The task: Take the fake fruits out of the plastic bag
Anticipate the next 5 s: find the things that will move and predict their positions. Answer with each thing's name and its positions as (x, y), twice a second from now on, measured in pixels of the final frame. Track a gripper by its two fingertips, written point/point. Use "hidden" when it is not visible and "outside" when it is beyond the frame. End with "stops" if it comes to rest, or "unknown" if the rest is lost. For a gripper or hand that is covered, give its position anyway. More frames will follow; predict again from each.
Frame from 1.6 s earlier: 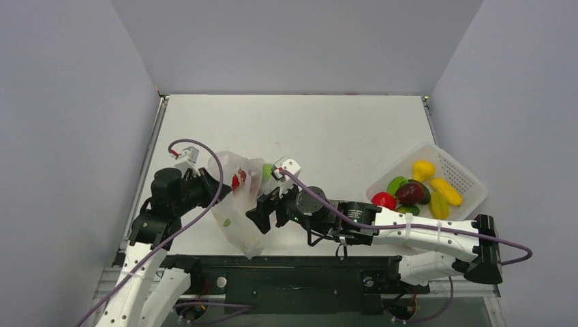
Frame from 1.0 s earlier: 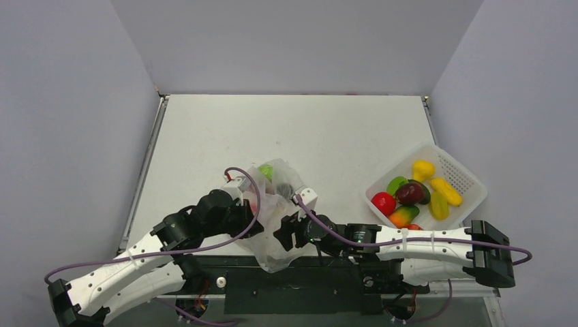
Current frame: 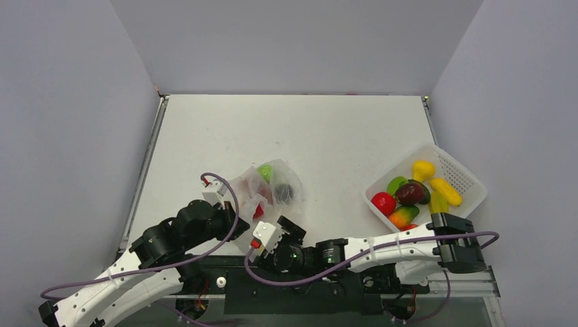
translucent plastic bag with lemon print: (267, 201) (269, 198) (273, 193) (277, 195) (281, 197) (284, 198) (284, 198) (283, 199) (281, 198) (281, 198) (289, 199)
red pomegranate: (260, 206) (260, 199) (260, 192) (264, 193) (269, 195) (268, 196) (269, 196) (270, 198) (268, 203) (268, 205) (278, 205)
dark purple mangosteen: (284, 192) (283, 184) (283, 175) (286, 174) (288, 174) (288, 174) (288, 174) hidden hidden hidden hidden
bunch of red grapes: (262, 191) (256, 186) (251, 182) (254, 181) (256, 180) (256, 180) (256, 180) (255, 181) (253, 182) (253, 182) (258, 186)
robot's left gripper: (249, 225)/(249, 225) (250, 226)/(250, 226) (252, 230)/(252, 230) (262, 234)/(262, 234) (263, 236)/(263, 236) (263, 238)/(263, 238) (264, 237)/(264, 237) (265, 238)/(265, 238) (264, 236)/(264, 236) (262, 235)/(262, 235) (260, 228)/(260, 228)
robot's right gripper: (266, 254)/(281, 231) (280, 230)/(290, 220) (327, 168)/(327, 168) (314, 180)/(334, 178) (292, 203)/(307, 198) (275, 212)/(283, 209) (268, 205)/(284, 200) (258, 200)/(277, 193) (256, 201)/(274, 194) (257, 203)/(273, 196) (266, 207)/(281, 200)

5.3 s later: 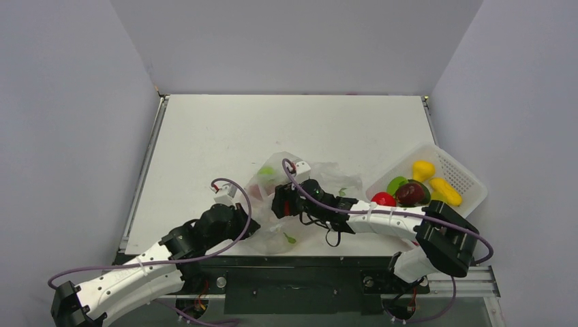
translucent plastic bag with lemon print: (295, 201) (293, 201) (294, 201) (297, 202) (305, 201) (310, 201) (300, 202) (300, 203) (298, 203) (297, 201) (299, 195)
red pomegranate: (285, 205) (287, 208) (286, 211) (289, 211) (295, 204) (302, 197) (297, 209) (301, 211) hidden hidden (311, 176)
bunch of red grapes: (261, 190) (269, 188) (272, 189) (277, 188) hidden hidden (281, 183) (282, 184) (285, 185) (290, 187) (292, 186)
light green fruit: (266, 172) (266, 170) (266, 169) (268, 170) (269, 172) hidden (295, 166) stops
robot's left gripper: (259, 225)/(259, 225) (266, 232)/(266, 232) (268, 235)/(268, 235) (268, 234)/(268, 234) (265, 224)/(265, 224) (264, 219)/(264, 219) (256, 221)/(256, 221) (256, 229)/(256, 229) (254, 227)/(254, 227) (252, 222)/(252, 222) (255, 204)/(255, 204)
robot's right gripper: (271, 204)/(287, 198) (278, 205)/(294, 200) (275, 209)/(295, 201) (279, 217)/(295, 209) (288, 197)/(305, 191) (291, 194)/(308, 190) (288, 207)/(306, 201) (290, 213)/(308, 204) (293, 218)/(308, 208) (292, 204)/(308, 195) (298, 187)/(314, 181)

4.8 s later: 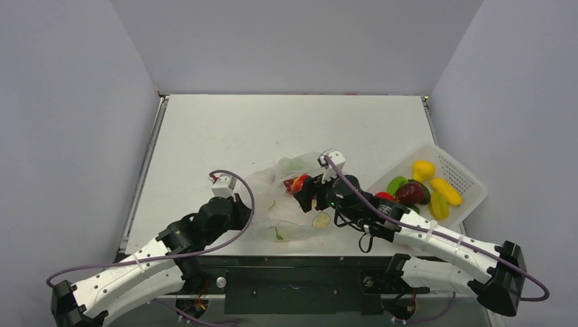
translucent plastic bag with lemon print: (295, 198) (307, 188) (309, 189) (310, 188) (310, 188) (312, 190) (308, 193) stops
red pomegranate: (303, 184) (329, 157) hidden hidden hidden (436, 182) stops
robot's left gripper: (253, 211)/(253, 211) (264, 185)/(264, 185) (262, 183)/(262, 183) (263, 184)/(263, 184) (264, 184)/(264, 184) (268, 188)/(268, 188) (274, 197)/(274, 197) stops
robot's right gripper: (296, 193)/(312, 187) (320, 164)/(339, 162) (407, 152)/(423, 165) (433, 181)/(444, 197) (428, 176)/(443, 197) (405, 156)/(426, 172) (320, 171)/(337, 166) (305, 196)/(310, 194) (307, 185)/(321, 182) (296, 193)/(301, 191) (297, 187)/(307, 183)

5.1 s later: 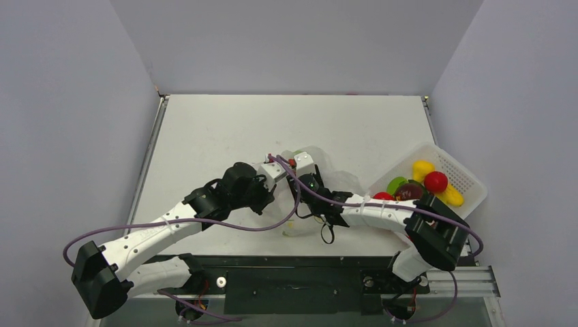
translucent plastic bag with lemon print: (307, 191) (312, 188) stops
dark purple mangosteen: hidden hidden hidden hidden (304, 188) (312, 175) (354, 152) hidden hidden hidden hidden
robot's right gripper: (297, 185)/(307, 181) (304, 175)/(318, 171) (311, 175)/(325, 172) (306, 175)/(319, 171) (299, 190)/(312, 186) (304, 180)/(317, 176) (345, 153)/(360, 153) (423, 149)/(436, 162) (420, 165)/(430, 177) (412, 161)/(426, 177) (367, 145)/(386, 152)

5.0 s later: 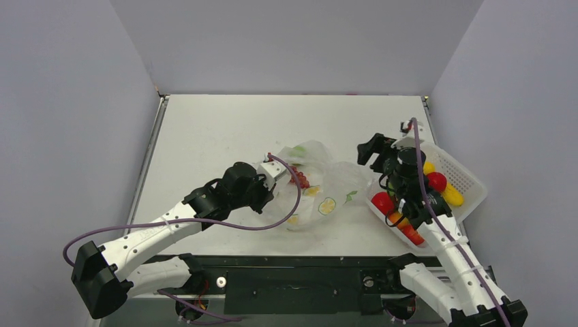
translucent plastic bag with lemon print: (313, 187) (313, 187) (313, 187) (308, 187) (300, 186) (298, 185) (296, 184) (299, 183) (300, 180) stops
bunch of red grapes: (299, 178) (299, 178) hidden hidden hidden hidden hidden hidden (293, 166) (302, 151) (312, 136)
robot's left gripper: (273, 197)/(273, 197) (273, 197)/(273, 197) (273, 197)/(273, 197) (273, 198)/(273, 198) (272, 198)/(272, 198) (272, 199)/(272, 199) (272, 198)/(272, 198) (272, 197)/(272, 197) (265, 190)/(265, 190) (257, 184)/(257, 184) (251, 181)/(251, 181)
robot's right gripper: (360, 146)/(379, 151) (302, 180)/(313, 177) (295, 186)/(307, 183) (285, 181)/(302, 178) (279, 174)/(295, 172) (279, 173)/(293, 171) (285, 172)/(287, 172) (282, 169)/(283, 169) (284, 174)/(285, 174) (284, 173)/(286, 173) (297, 146)/(298, 146)

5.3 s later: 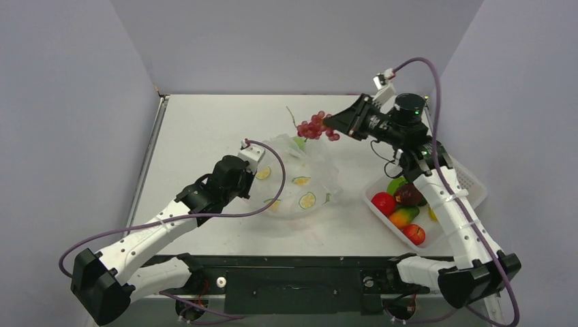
bunch of red grapes: (317, 127) (403, 149) (437, 184) (439, 199) (433, 207) (433, 207) hidden (433, 205) stops
robot's right gripper: (325, 122)/(326, 122) (409, 151)/(409, 153) (463, 187)/(464, 188) (456, 182)/(457, 188) (453, 170)/(458, 188) (430, 153)/(440, 170) (388, 132)/(403, 144) (323, 142)/(341, 144) (284, 173)/(297, 170) (282, 192)/(291, 190) (289, 173)/(299, 172)

